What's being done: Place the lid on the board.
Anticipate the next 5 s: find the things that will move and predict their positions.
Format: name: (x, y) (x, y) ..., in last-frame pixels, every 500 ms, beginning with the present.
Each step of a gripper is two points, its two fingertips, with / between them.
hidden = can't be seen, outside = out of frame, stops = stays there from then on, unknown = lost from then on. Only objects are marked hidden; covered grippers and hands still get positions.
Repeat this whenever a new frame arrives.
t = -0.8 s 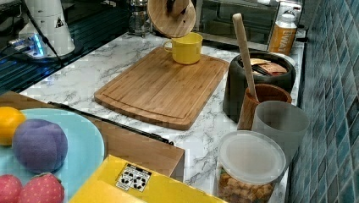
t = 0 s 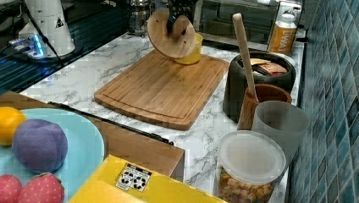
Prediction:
round wooden lid with knob: (172, 34) (156, 53) (141, 72) (140, 84) (149, 90) stops
black robot gripper: (169, 31)/(184, 33) (153, 50)/(167, 51) (136, 69)/(151, 70) (134, 77)/(150, 78) (140, 77)/(160, 77) (136, 70)/(170, 70) (136, 69)/(173, 69) (137, 69)/(173, 70) stops

